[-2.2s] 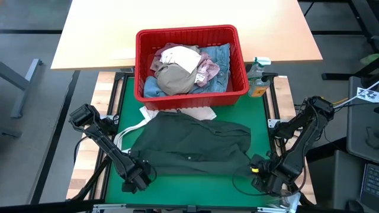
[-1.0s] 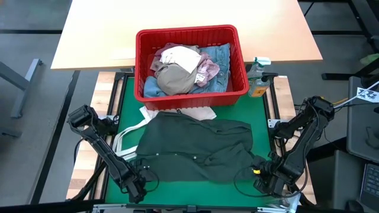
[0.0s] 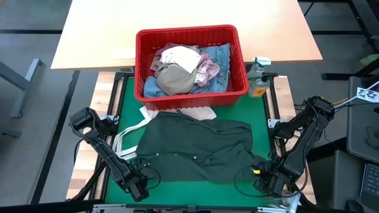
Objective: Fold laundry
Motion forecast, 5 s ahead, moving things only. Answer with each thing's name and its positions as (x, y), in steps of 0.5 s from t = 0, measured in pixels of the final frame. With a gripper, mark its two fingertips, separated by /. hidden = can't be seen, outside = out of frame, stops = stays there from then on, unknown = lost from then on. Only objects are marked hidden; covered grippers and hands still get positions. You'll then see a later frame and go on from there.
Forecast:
robot's left gripper: (145, 177)/(145, 181) (140, 177)/(140, 177) (130, 174)/(130, 174) (131, 171)/(132, 175) (131, 170)/(131, 174) (146, 157)/(147, 162) (153, 153)/(154, 160) (151, 155)/(152, 162) (151, 157)/(151, 159) stops
robot's right gripper: (258, 173)/(258, 173) (259, 173)/(259, 173) (262, 177)/(263, 176) (261, 180)/(262, 179) (265, 182)/(267, 177) (248, 167)/(249, 162) (234, 159)/(235, 154) (233, 159)/(233, 153) (233, 157)/(234, 151) (239, 153)/(239, 148) (243, 153)/(243, 148)

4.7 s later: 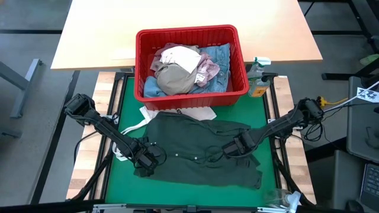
robot's left gripper: (151, 158)/(151, 158) (150, 159)/(150, 159) (147, 152)/(147, 152) (149, 143)/(149, 143) (150, 140)/(151, 143) (149, 142)/(150, 146) (159, 161)/(160, 165) (164, 165)/(164, 170) (168, 158)/(168, 163) (174, 130)/(174, 134) (174, 125)/(175, 129)
robot's right gripper: (242, 152)/(243, 147) (243, 153)/(243, 151) (245, 149)/(245, 149) (248, 147)/(248, 147) (247, 146)/(247, 145) (248, 151)/(250, 145) (239, 183)/(240, 176) (240, 195)/(240, 188) (242, 182)/(242, 176) (232, 146)/(233, 140) (220, 132)/(221, 127)

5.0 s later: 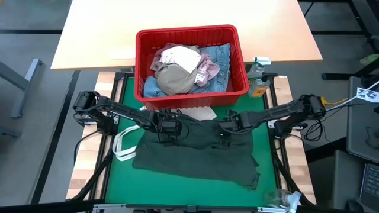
robot's left gripper: (174, 125)/(175, 129) (174, 127)/(174, 131) (174, 127)/(174, 131) (174, 127)/(174, 131) (175, 125)/(175, 131) (182, 118)/(183, 125) (187, 122)/(187, 129) (184, 118)/(185, 124) (179, 122)/(179, 122) (177, 126)/(177, 126) (172, 141)/(172, 141)
robot's right gripper: (220, 132)/(221, 127) (216, 132)/(217, 127) (216, 132)/(217, 129) (217, 134)/(217, 134) (216, 136)/(216, 136) (216, 138)/(216, 138) (216, 138)/(216, 138) (217, 139)/(217, 139) (220, 138)/(220, 138) (222, 140)/(222, 140) (227, 158)/(227, 158)

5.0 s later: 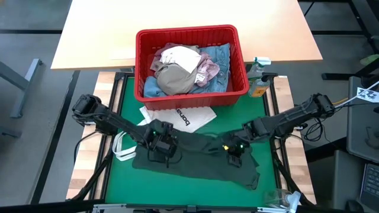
dark green shirt: (197, 154) (197, 156) (197, 157) (197, 157) (197, 157) (197, 157) (197, 157) (197, 157) (195, 160) (195, 162) (194, 163)
robot's left gripper: (172, 141)/(172, 141) (166, 153)/(166, 153) (166, 154)/(166, 155) (166, 155)/(166, 155) (166, 155)/(166, 155) (167, 155)/(167, 155) (167, 155)/(167, 155) (167, 154)/(167, 155) (165, 158)/(165, 158) (161, 166)/(161, 167) (162, 167)/(161, 170)
robot's right gripper: (227, 158)/(227, 158) (224, 160)/(224, 160) (221, 149)/(222, 146) (232, 138)/(232, 131) (230, 139)/(230, 132) (228, 140)/(228, 133) (228, 137)/(228, 136) (233, 140)/(233, 139) (245, 166)/(245, 166) (243, 175)/(243, 175) (244, 177)/(244, 176)

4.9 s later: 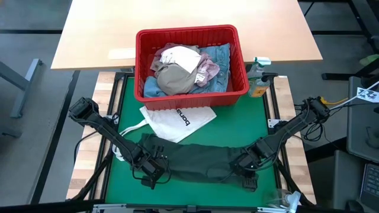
robot's left gripper: (162, 168)/(161, 169) (163, 165)/(161, 170) (157, 159)/(156, 164) (138, 158)/(138, 163) (139, 153)/(140, 158) (146, 157)/(146, 161) (146, 161)/(146, 162) (136, 163)/(136, 163) (138, 159)/(138, 162) (136, 157)/(136, 161) (152, 162)/(152, 165)
robot's right gripper: (244, 177)/(244, 177) (243, 178)/(242, 172) (232, 171)/(232, 165) (232, 173)/(232, 168) (232, 173)/(232, 168) (232, 173)/(232, 168) (232, 173)/(232, 168) (235, 178)/(235, 172) (241, 178)/(241, 172) (245, 176)/(245, 170) (245, 176)/(245, 170)

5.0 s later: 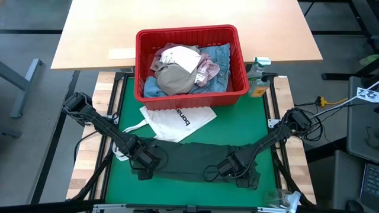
dark green shirt: (194, 162) (191, 159) (188, 156) (187, 155) (187, 155) (187, 155) (187, 155) (187, 155) (186, 155) (182, 155) (170, 154)
robot's left gripper: (152, 162)/(152, 165) (158, 151)/(159, 154) (144, 144)/(145, 147) (147, 145)/(148, 149) (161, 152)/(162, 156) stops
robot's right gripper: (245, 176)/(245, 170) (245, 176)/(245, 170) (237, 166)/(237, 160) (235, 163)/(235, 158) (248, 162)/(248, 156) (242, 159)/(243, 155) (242, 159)/(245, 155) (242, 158)/(245, 154) (239, 160)/(240, 160) (220, 154)/(220, 154) (195, 153)/(195, 153)

